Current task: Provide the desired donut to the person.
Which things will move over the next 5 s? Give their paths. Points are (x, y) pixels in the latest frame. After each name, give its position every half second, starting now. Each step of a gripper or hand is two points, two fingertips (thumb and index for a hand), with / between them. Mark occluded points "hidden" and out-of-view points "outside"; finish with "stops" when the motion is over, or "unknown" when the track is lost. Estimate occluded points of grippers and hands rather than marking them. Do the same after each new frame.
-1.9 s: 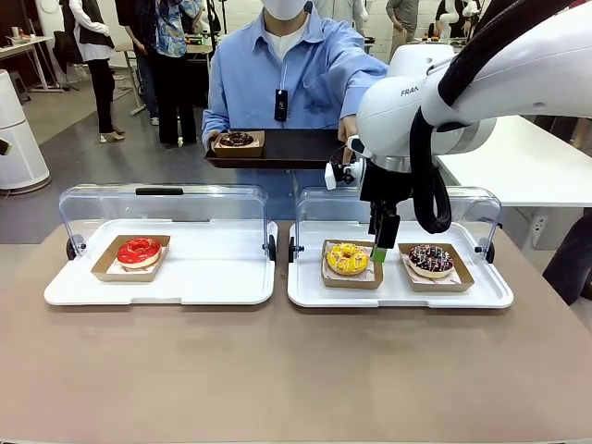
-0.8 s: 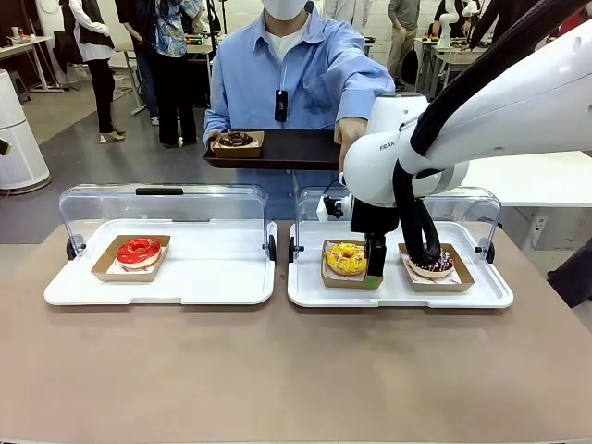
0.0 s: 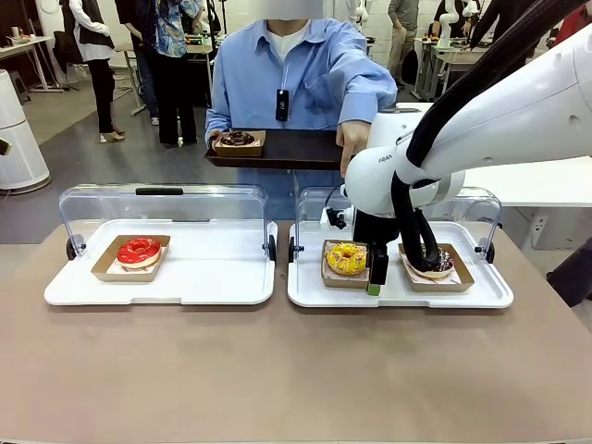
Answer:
yellow donut in a paper box: (352, 264) (352, 264) (352, 264) (351, 262) (350, 259) (358, 240) (368, 217) (364, 177) stops
chocolate donut in a paper box: (240, 143) (240, 143) (240, 143) (240, 144) (240, 144) (240, 145) (240, 146) (240, 142) (234, 138) (227, 156) (225, 163)
black serving tray: (280, 149) (280, 149) (280, 149) (280, 150) (280, 151) (281, 153) (283, 154) (283, 148) (281, 144) (281, 163) (280, 170)
hand on the left: (220, 132)/(216, 152) (220, 132)/(216, 152) (221, 132)/(217, 152) (221, 132)/(217, 152) (222, 132)/(217, 153) (222, 133)/(218, 153) (222, 134)/(218, 154) (220, 129)/(217, 149) (212, 125)/(208, 145) (201, 140)/(198, 162) (197, 146)/(194, 168)
hand on the right: (338, 144)/(343, 177) (338, 144)/(341, 176) (339, 144)/(342, 175) (339, 143)/(342, 171) (339, 142)/(342, 168) (345, 142)/(346, 165) (352, 143)/(351, 161) (349, 135)/(352, 154) (352, 130)/(356, 151) (359, 144)/(367, 163) (362, 150)/(371, 168)
robot's right gripper: (371, 269)/(372, 294) (368, 273)/(371, 298) (369, 286)/(369, 291) (369, 286)/(369, 291) (368, 281)/(368, 282) (372, 264)/(372, 264) (394, 228)/(394, 229) (391, 189)/(391, 190) stops

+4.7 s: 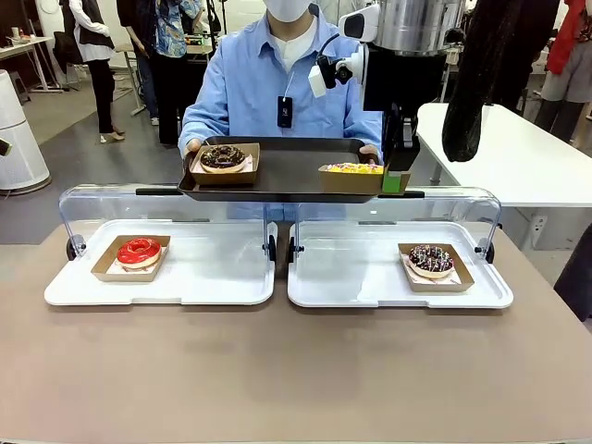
yellow donut in a paper box: (364, 179) (364, 179) (364, 179) (361, 160) (348, 133) (335, 127) (333, 136) (333, 148) (332, 158) stops
robot's right gripper: (390, 190)/(390, 191) (390, 190)/(390, 191) (390, 190)/(390, 191) (388, 177)/(389, 178) (372, 141)/(372, 141) (360, 128)/(360, 128) (355, 139)/(355, 140) (355, 161)/(355, 161) (353, 162)/(359, 176) (351, 157)/(359, 175) (354, 152)/(362, 171)

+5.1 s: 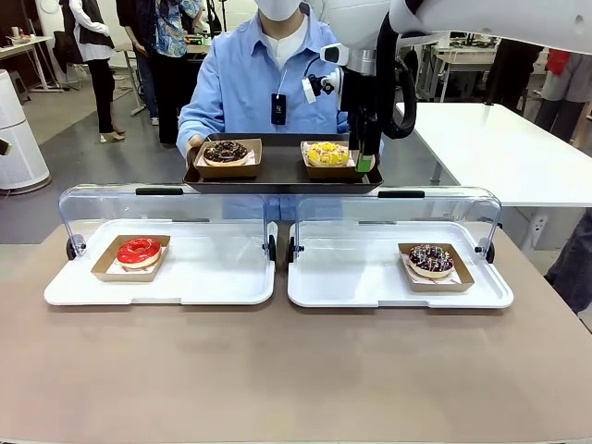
yellow donut in a paper box: (332, 160) (329, 159) (327, 158) (327, 153) (339, 142) (367, 133) (400, 125) (427, 119) (441, 120) (456, 129) (471, 138)
chocolate donut in a paper box: (228, 158) (225, 158) (222, 158) (224, 151) (245, 140) (287, 136) (344, 136) (410, 138) (460, 141) (479, 150) (498, 160)
black serving tray: (282, 165) (279, 164) (277, 164) (278, 156) (295, 146) (328, 139) (372, 134) (419, 129) (449, 133) (466, 142) (483, 151)
hand on the left: (200, 142)/(197, 163) (197, 142)/(194, 162) (194, 142)/(191, 162) (196, 135)/(194, 155) (217, 127)/(216, 148) (256, 126)/(261, 146) (315, 129)/(324, 147) (391, 133)/(400, 150) (455, 140)/(461, 153) (478, 152)/(485, 163) (501, 164)/(509, 174)
hand on the right: (365, 144)/(368, 167) (360, 143)/(365, 167) (355, 142)/(362, 167) (354, 137)/(361, 162) (363, 130)/(370, 151) (381, 122)/(390, 139) (400, 113)/(411, 127) (413, 107)/(426, 120) (417, 113)/(430, 122) (433, 120)/(444, 129) (448, 127)/(457, 135)
robot's right gripper: (354, 151)/(362, 171) (355, 147)/(363, 167) (392, 142)/(402, 163) (428, 165)/(439, 189) (426, 164)/(438, 189) (426, 164)/(438, 189) (426, 164)/(438, 189) (457, 140)/(477, 165) (494, 126)/(512, 158) (538, 143)/(561, 170) (544, 166)/(566, 188)

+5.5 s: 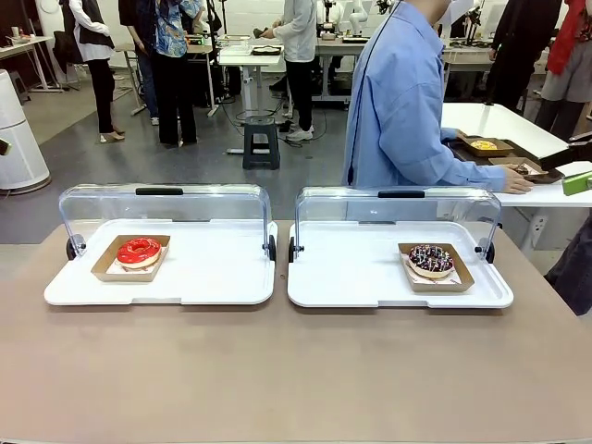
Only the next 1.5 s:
hand on the left: (524, 177)/(534, 185) (515, 179)/(519, 188) stops

